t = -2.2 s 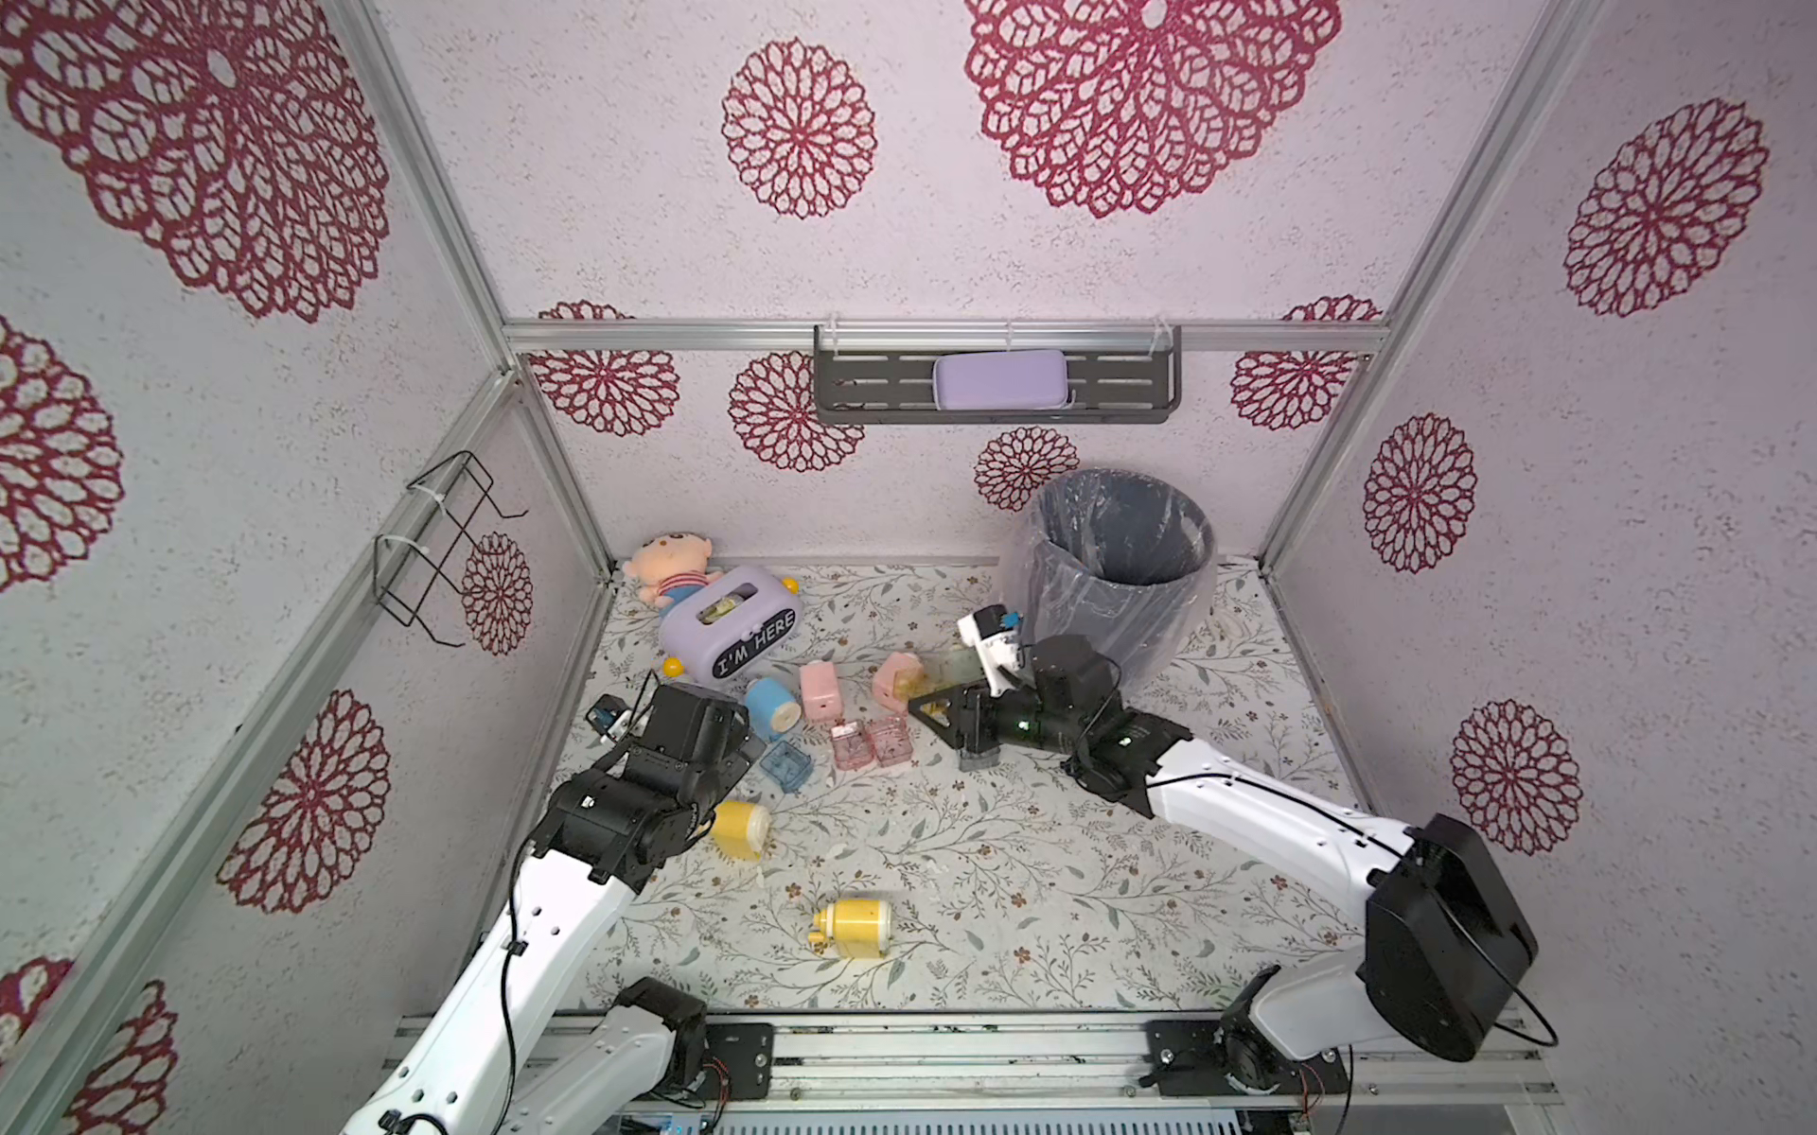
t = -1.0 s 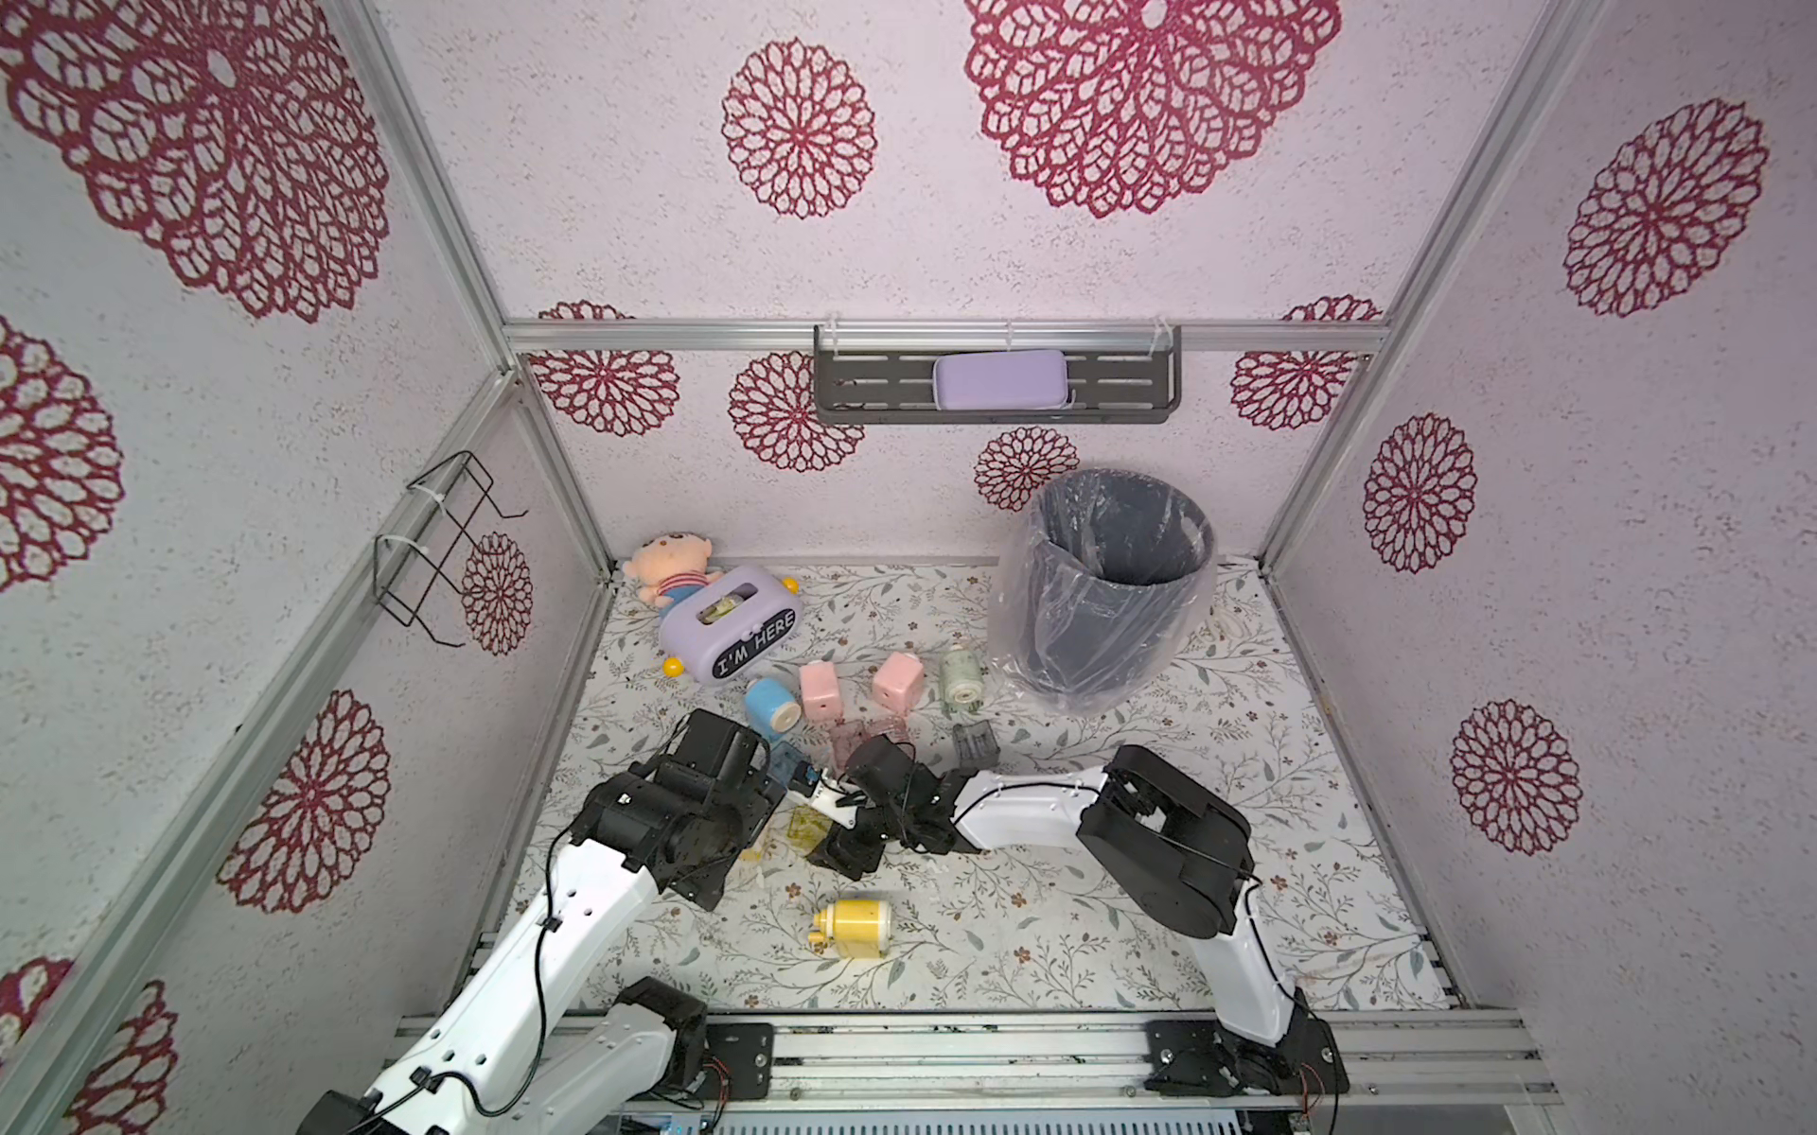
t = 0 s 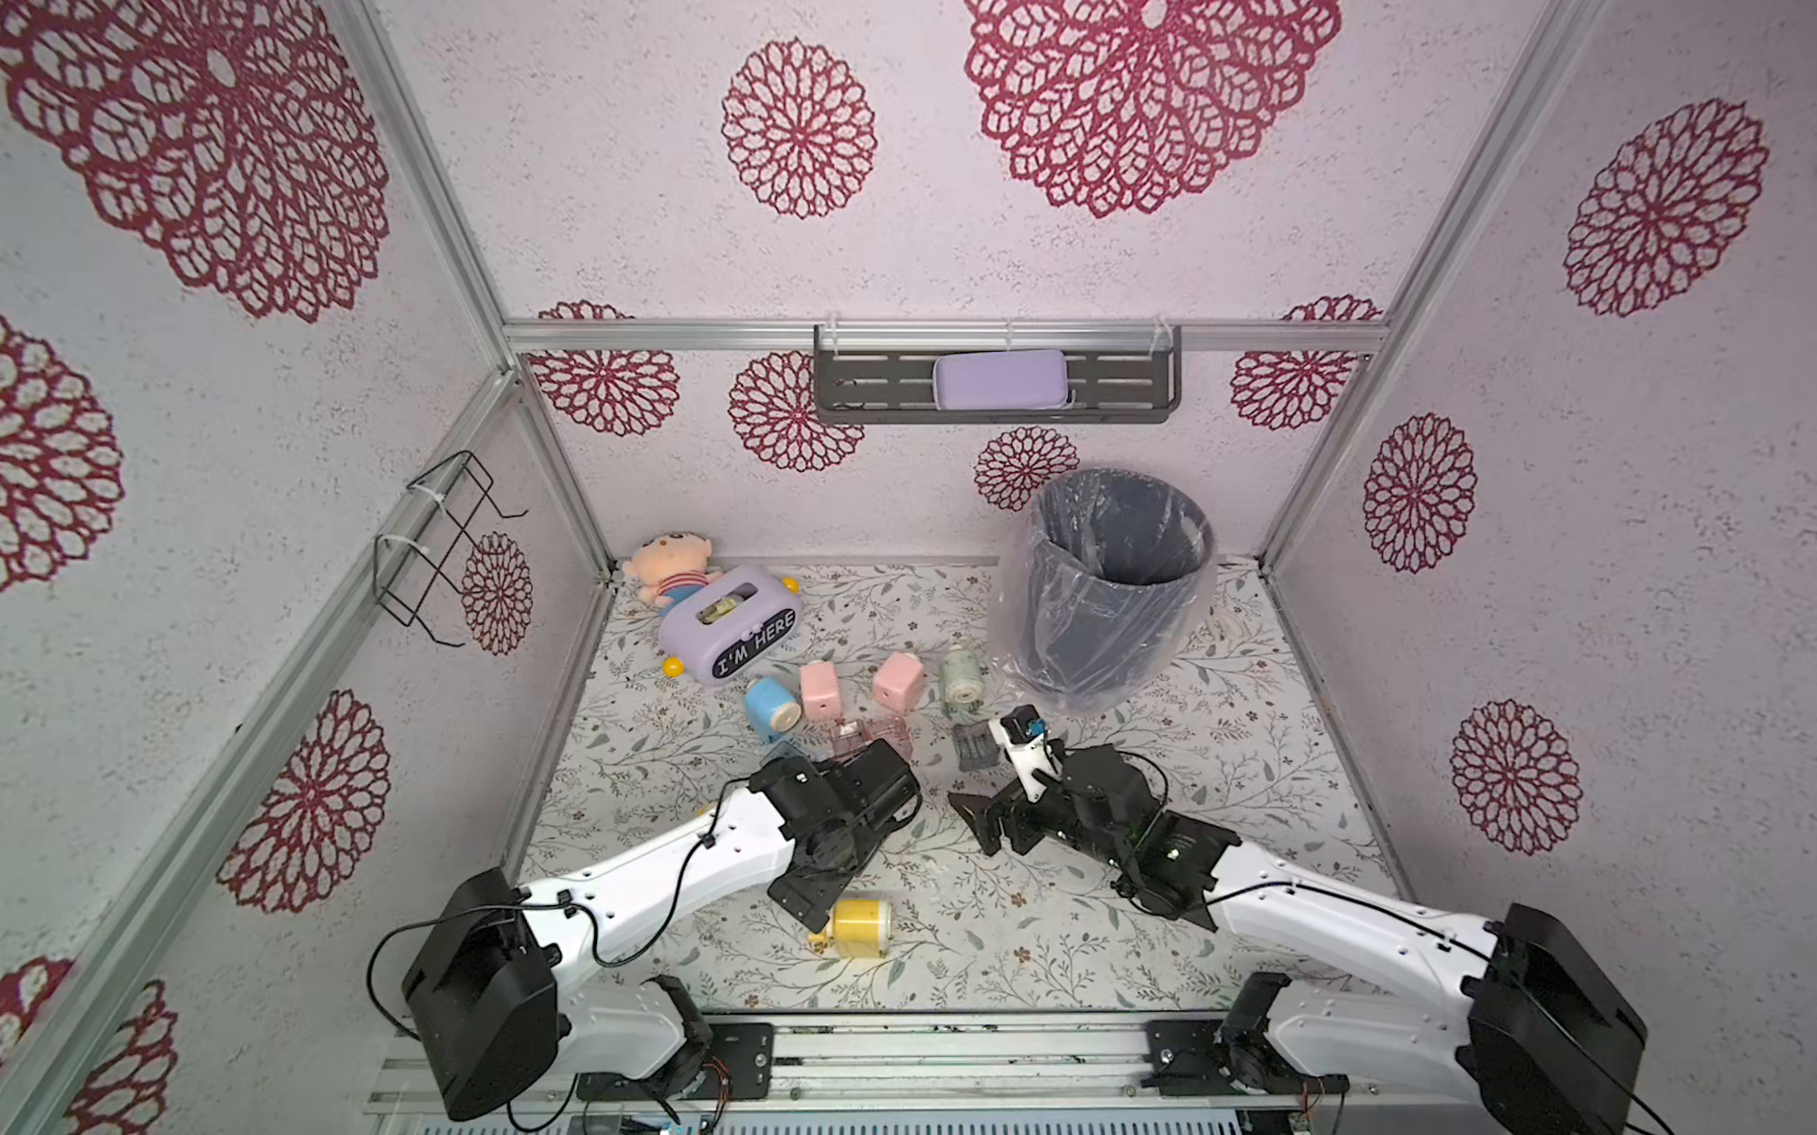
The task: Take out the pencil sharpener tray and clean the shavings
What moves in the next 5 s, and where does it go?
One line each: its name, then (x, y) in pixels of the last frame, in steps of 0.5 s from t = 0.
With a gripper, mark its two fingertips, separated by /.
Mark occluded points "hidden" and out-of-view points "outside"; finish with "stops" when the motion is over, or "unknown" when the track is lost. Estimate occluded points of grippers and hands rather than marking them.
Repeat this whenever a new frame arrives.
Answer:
robot's left gripper: (819, 908)/(867, 840) (812, 931)/(869, 867) (840, 941)/(904, 885) (845, 931)/(907, 875) (834, 932)/(896, 875) (839, 943)/(902, 887) stops
robot's right gripper: (950, 799)/(1004, 757) (970, 815)/(1024, 774) (972, 822)/(1022, 780) (974, 825)/(1021, 782) (973, 827)/(1018, 784) (968, 834)/(1009, 794) (912, 845)/(937, 831) (859, 874)/(877, 862) (884, 896)/(902, 883) (923, 877)/(954, 858) (944, 859)/(979, 840)

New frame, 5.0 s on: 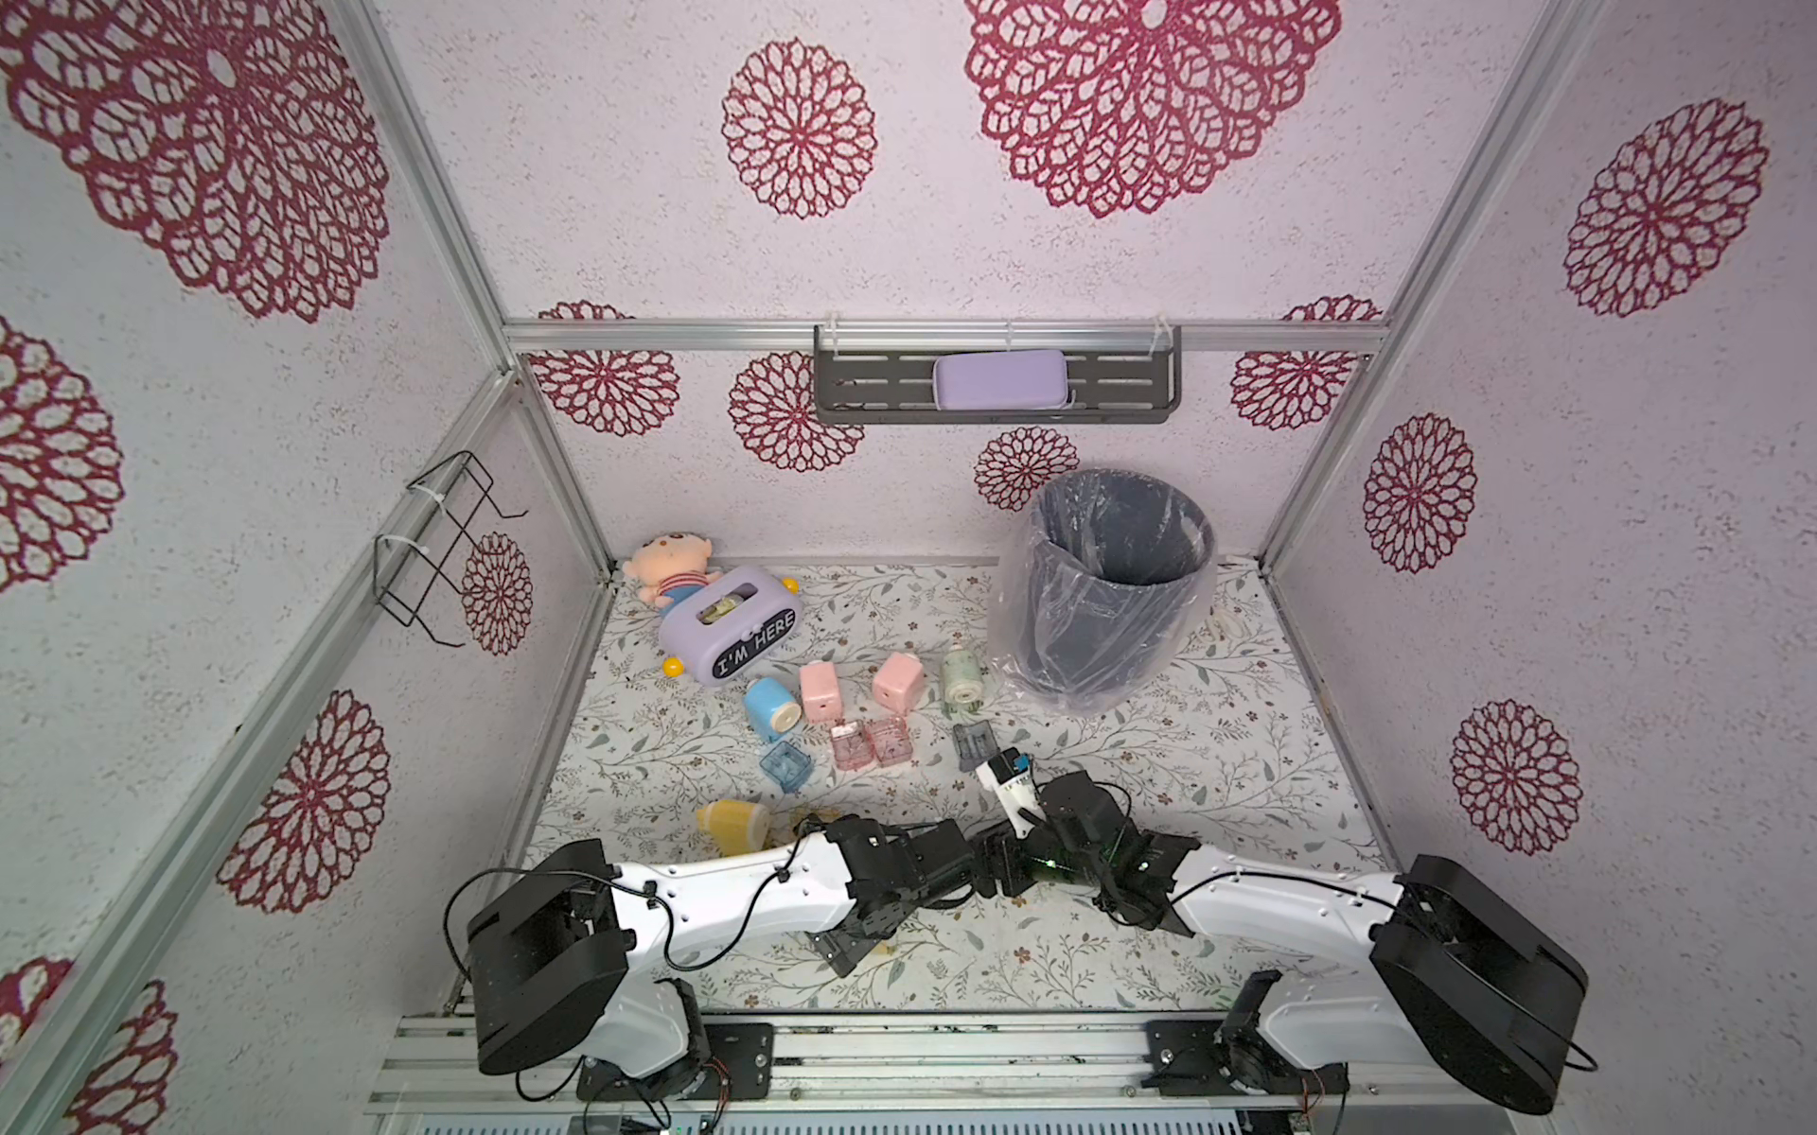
yellow pencil sharpener: hidden (891, 934) (897, 931) (897, 933) (895, 914) (864, 836) (831, 821) stops
robot's left gripper: (843, 944)/(901, 888) (851, 929)/(884, 896) (831, 941)/(890, 880) (861, 937)/(904, 895) (874, 917)/(902, 888) (836, 832)/(855, 796) (808, 826)/(824, 789) (812, 837)/(829, 800) stops
robot's right gripper: (944, 859)/(979, 840) (947, 865)/(984, 843) (954, 879)/(994, 851) (960, 874)/(1001, 844) (970, 894)/(1012, 852) (953, 894)/(996, 835) (875, 876)/(910, 817) (842, 866)/(866, 818) stops

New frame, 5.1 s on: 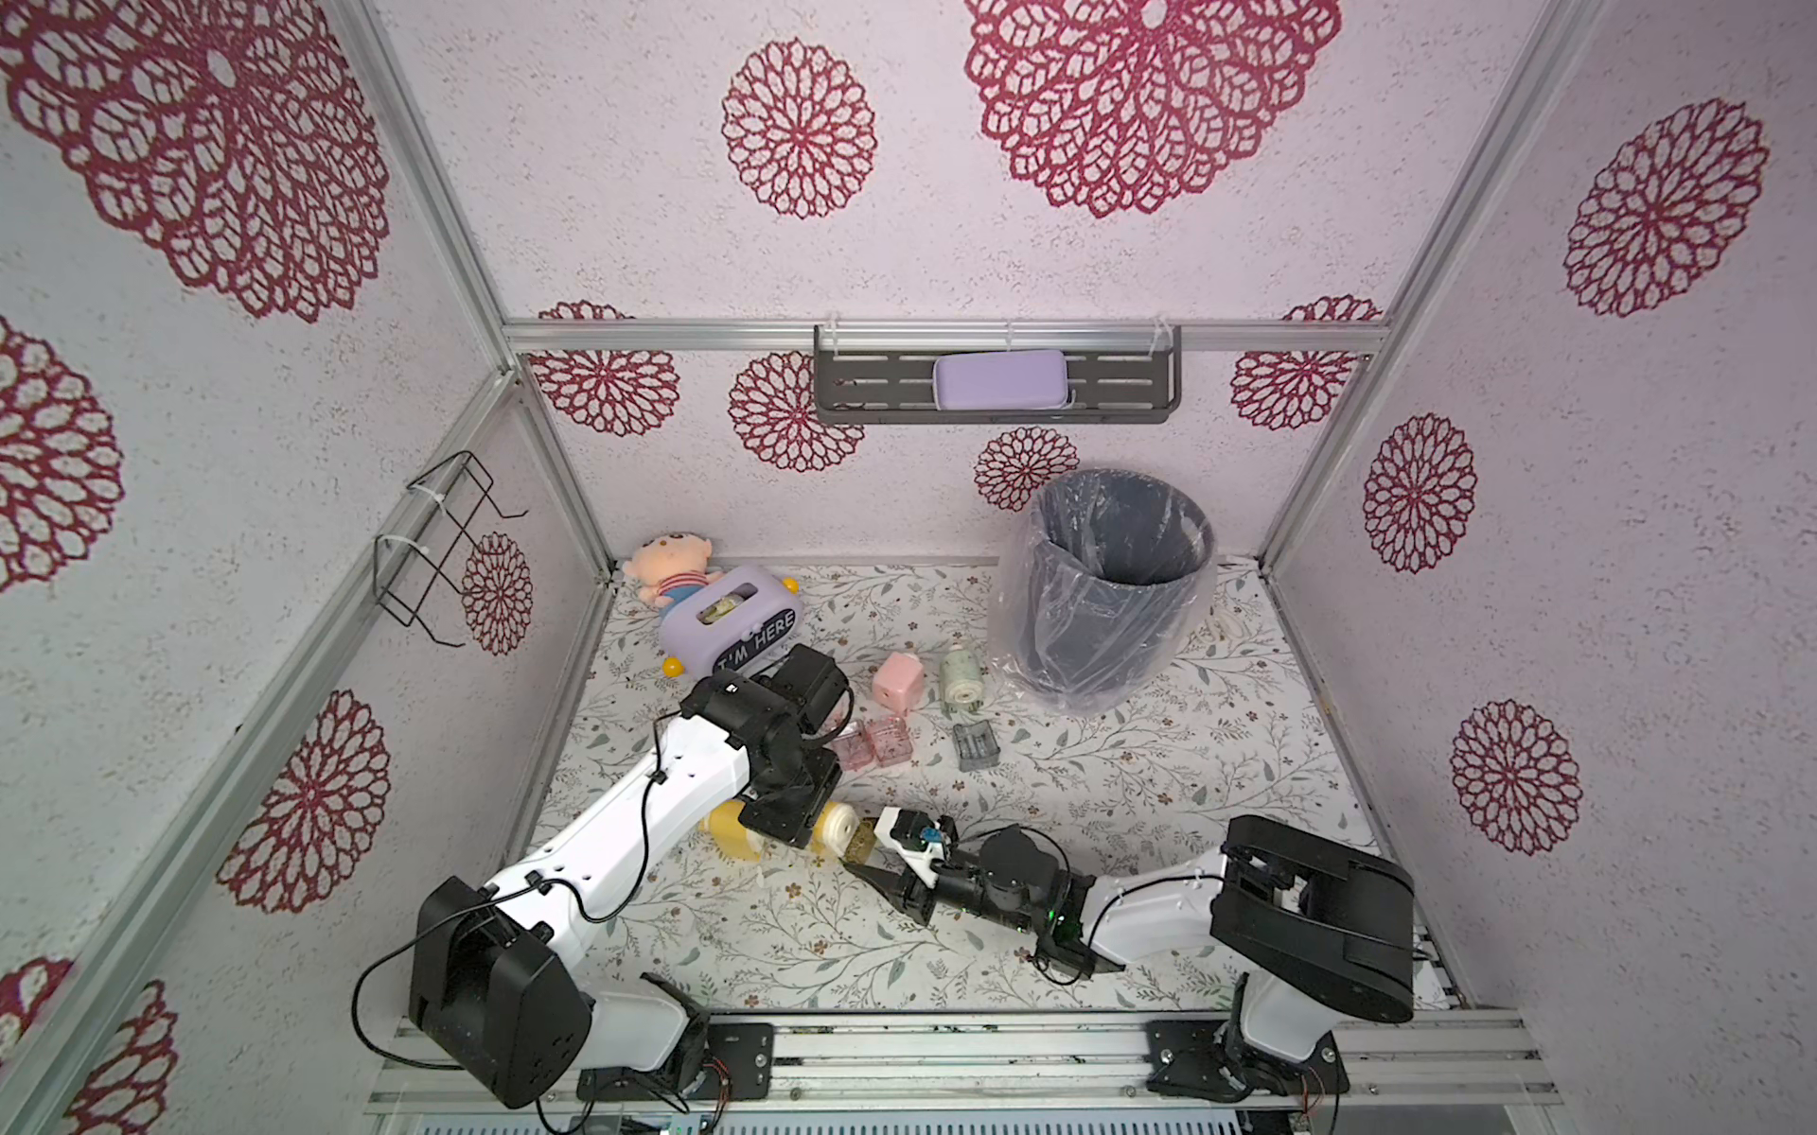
yellow pencil sharpener: (826, 829) (817, 826) (814, 836) (825, 867) (830, 871) (830, 874) (829, 878) stops
clear yellow shavings tray: (857, 840) (875, 834) (945, 760) (1051, 576) (1105, 524) (1114, 520) (1113, 515) (1113, 514) (1106, 531) (1102, 531) (1056, 602)
robot's left gripper: (803, 839)/(821, 802) (790, 835)/(808, 798) (787, 842)/(806, 806) (800, 875)/(824, 842) (806, 875)/(830, 842) (800, 880)/(823, 848) (801, 880)/(824, 847) (800, 881)/(823, 849) stops
robot's right gripper: (848, 862)/(866, 824) (867, 868)/(885, 830) (939, 792)/(965, 763) (1051, 576)/(1084, 577) (1143, 517)/(1146, 552) (1137, 501)/(1117, 537) (1131, 525)/(1110, 559) (1140, 502)/(1115, 535) (1135, 512)/(1112, 545) (1129, 519)/(1107, 552) (1097, 493)/(1089, 528)

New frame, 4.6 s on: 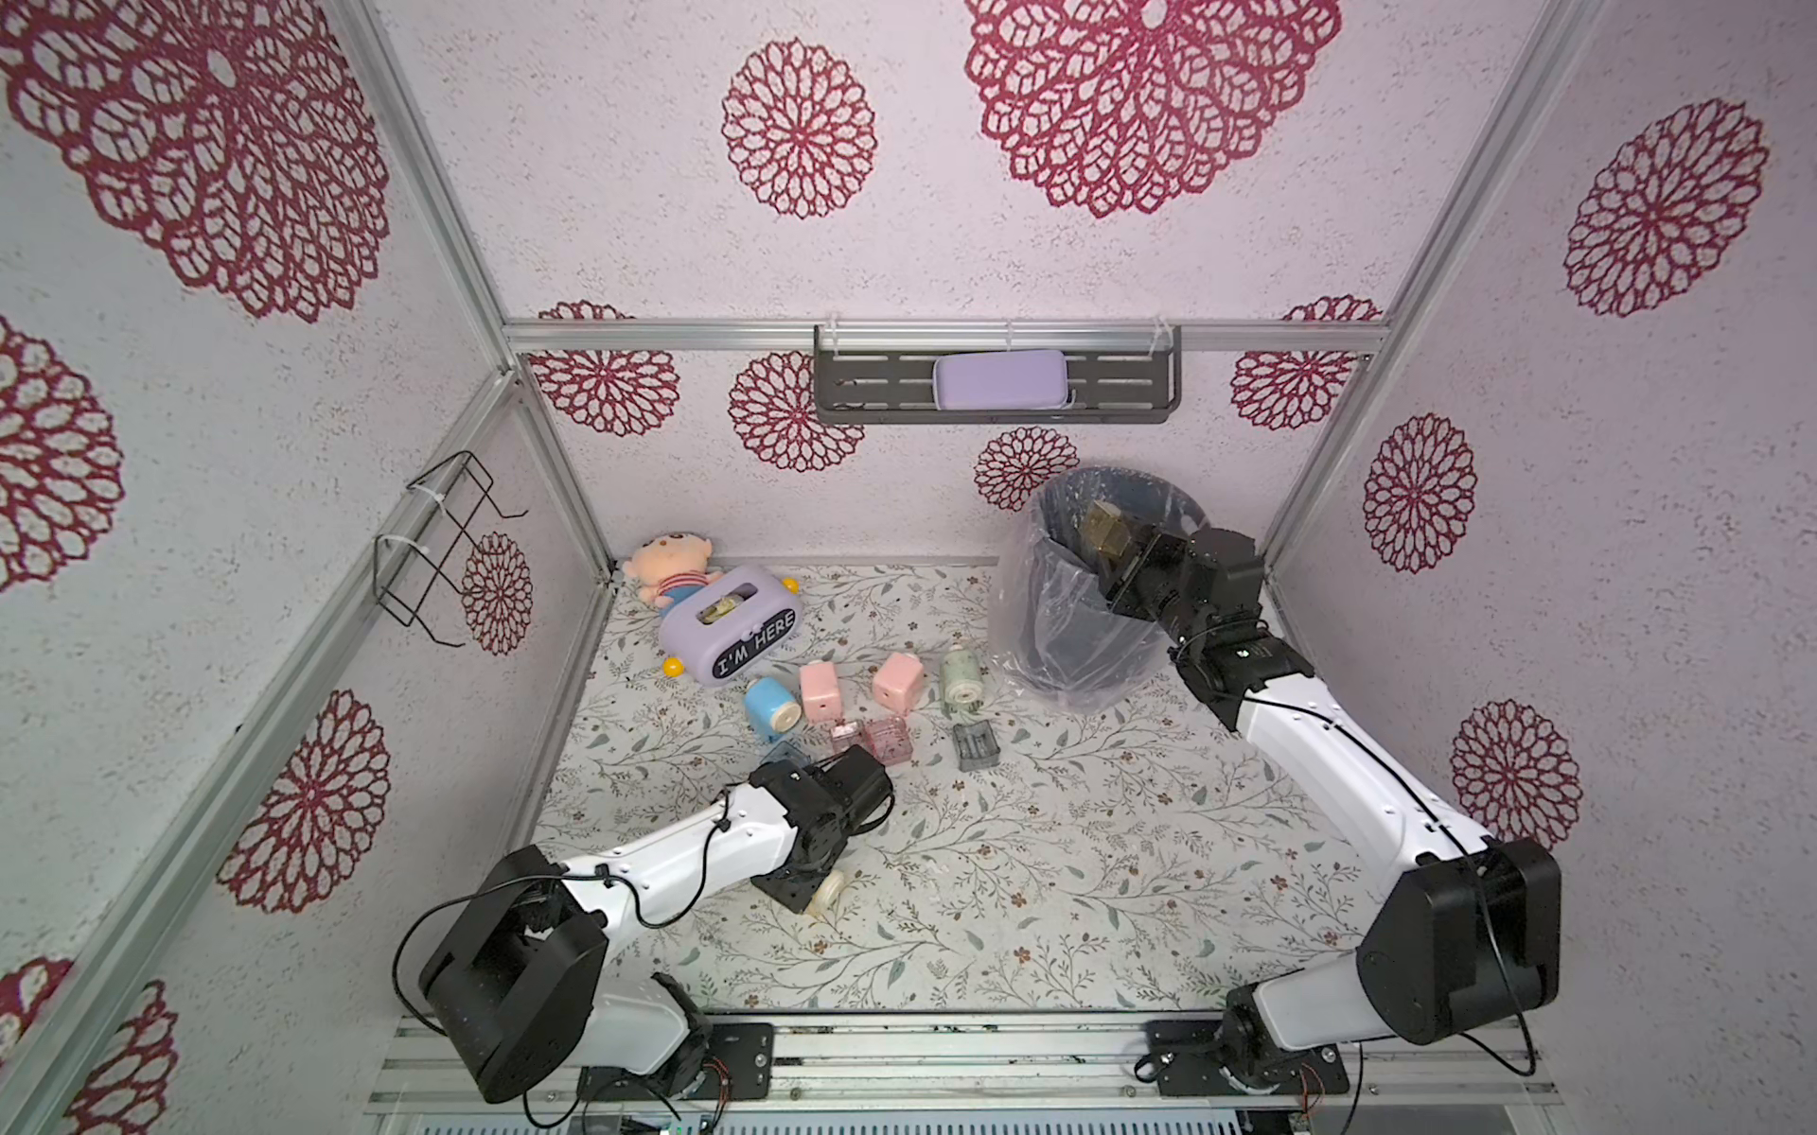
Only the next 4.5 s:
clear yellow shavings tray: (1101, 531) (1040, 628) (979, 742) (919, 872) (869, 918) stops
robot's left gripper: (789, 891)/(810, 858) (788, 887)/(809, 853) (788, 886)/(809, 852) (784, 898)/(818, 842) (773, 887)/(814, 813) (723, 838)/(769, 763) (615, 784)/(681, 720) (575, 789)/(647, 737) (587, 768)/(657, 732) (599, 723)/(669, 694)
robot's right gripper: (1127, 515)/(1106, 549) (1084, 521)/(1085, 553) (992, 769)/(1013, 762) (921, 908)/(939, 879) (865, 941)/(881, 904) (866, 948)/(886, 899) (872, 918)/(909, 840) (1074, 743)/(1153, 719) (1207, 756)/(1285, 776) (1193, 726)/(1265, 743)

